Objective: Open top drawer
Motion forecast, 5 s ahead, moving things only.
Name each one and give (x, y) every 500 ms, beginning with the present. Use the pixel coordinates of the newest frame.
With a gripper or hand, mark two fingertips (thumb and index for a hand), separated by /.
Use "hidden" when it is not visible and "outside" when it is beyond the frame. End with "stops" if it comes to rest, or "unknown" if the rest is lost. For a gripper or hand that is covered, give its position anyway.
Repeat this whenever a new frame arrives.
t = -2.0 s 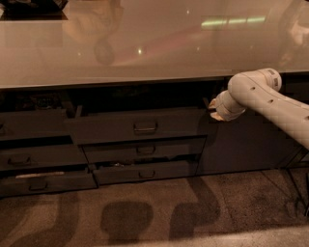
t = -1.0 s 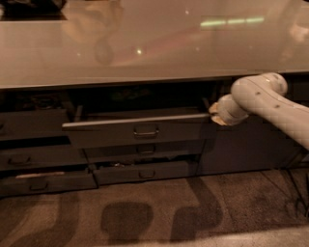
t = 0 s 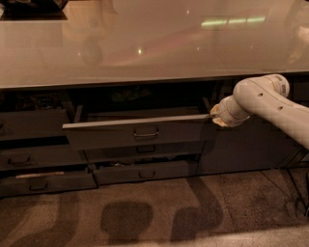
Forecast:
robot gripper: (210, 113)/(212, 120) (211, 115)/(213, 122) (211, 117)/(214, 124) (215, 114)/(216, 117) (216, 112)/(217, 116) (216, 111)/(217, 115) (216, 111)/(217, 115) (216, 107)/(217, 111) (216, 100)/(217, 103) (214, 103)/(215, 107) (212, 106)/(213, 110)

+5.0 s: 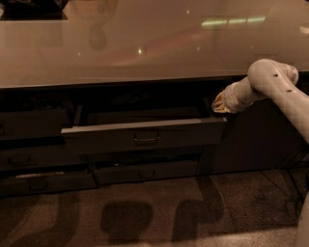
grey drawer with metal handle: (143, 127) (143, 127) (143, 127) (143, 127) (143, 127) (143, 127) (143, 127) (144, 132) (145, 135) stops
green chip bag: (130, 96) (130, 96) (130, 96) (130, 96) (130, 96) (130, 96) (130, 96) (130, 101) (130, 105) stops
robot gripper: (212, 106)/(213, 110) (205, 106)/(206, 110) (197, 109)/(199, 112) (197, 110)/(199, 114) (197, 111)/(199, 115) (198, 110)/(201, 115) (201, 107)/(204, 116) (198, 94)/(209, 126) (197, 89)/(211, 131) (199, 87)/(213, 132) (199, 86)/(214, 132)

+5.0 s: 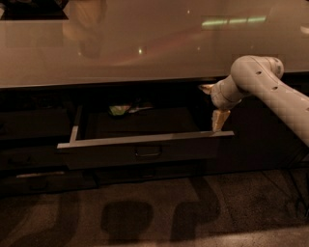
robot gripper: (199, 86)/(214, 132) (199, 86)/(214, 132) (199, 86)/(213, 134) (206, 104)/(221, 155) (213, 123)/(228, 176) (216, 130)/(232, 185) (212, 117)/(228, 170) (211, 115)/(227, 167) (211, 110)/(226, 160) (211, 113)/(226, 161) (211, 116)/(225, 163)

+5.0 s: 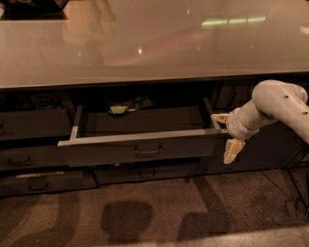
green chip bag: (130, 103) (130, 103) (130, 103) (130, 108) stops
black laptop: (33, 5) (33, 5) (33, 5) (33, 5) (33, 5) (33, 5) (33, 5) (29, 6) (16, 8) stops
robot gripper: (211, 116)/(225, 163) (210, 122)/(221, 155) (210, 125)/(215, 142) (218, 123)/(220, 131) (219, 122)/(221, 127) (218, 123)/(219, 128) (215, 124)/(217, 129) (217, 127)/(219, 131) (217, 129)/(219, 134) (211, 131)/(213, 135) (205, 132)/(207, 136)
human hand: outside outside outside outside outside outside outside outside (21, 2)/(24, 8) (30, 2)/(38, 7) (39, 1)/(53, 6)

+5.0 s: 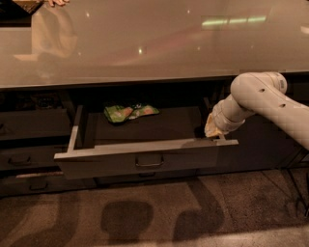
grey drawer with metal handle: (146, 139) (146, 139) (146, 139) (146, 142) (147, 145) (147, 150) (147, 153) (148, 154) (148, 155) stops
green chip bag: (130, 110) (130, 110) (130, 110) (130, 113) (130, 116) (130, 122) (130, 125) (130, 126) (130, 127) stops
robot gripper: (205, 132)/(207, 136) (205, 133)/(207, 137) (205, 135)/(207, 138) (204, 137)/(207, 143) (202, 137)/(207, 149) (201, 125)/(213, 159) (202, 122)/(215, 164) (204, 123)/(216, 165) (206, 124)/(217, 167) (205, 125)/(216, 167) (205, 129)/(215, 170)

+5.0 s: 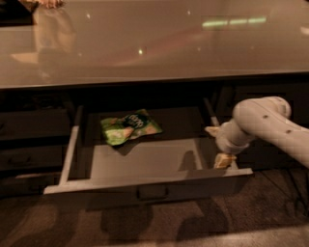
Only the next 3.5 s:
grey drawer with metal handle: (148, 156) (148, 158) (148, 159) (149, 162) (149, 166) stops
green chip bag: (130, 128) (130, 131) (130, 132) (130, 134) (130, 138) stops
black laptop: (14, 9) (13, 8) (8, 7) stops
robot gripper: (205, 129)/(215, 170) (206, 131)/(217, 174) (206, 132)/(218, 175) (209, 134)/(220, 179) (216, 134)/(225, 185) (216, 132)/(224, 185) (217, 122)/(224, 180) (217, 114)/(224, 176)
human hand: (38, 2)/(48, 7) (29, 3)/(34, 10) (15, 4)/(18, 10) outside outside outside (17, 2)/(23, 6) (18, 1)/(28, 6)

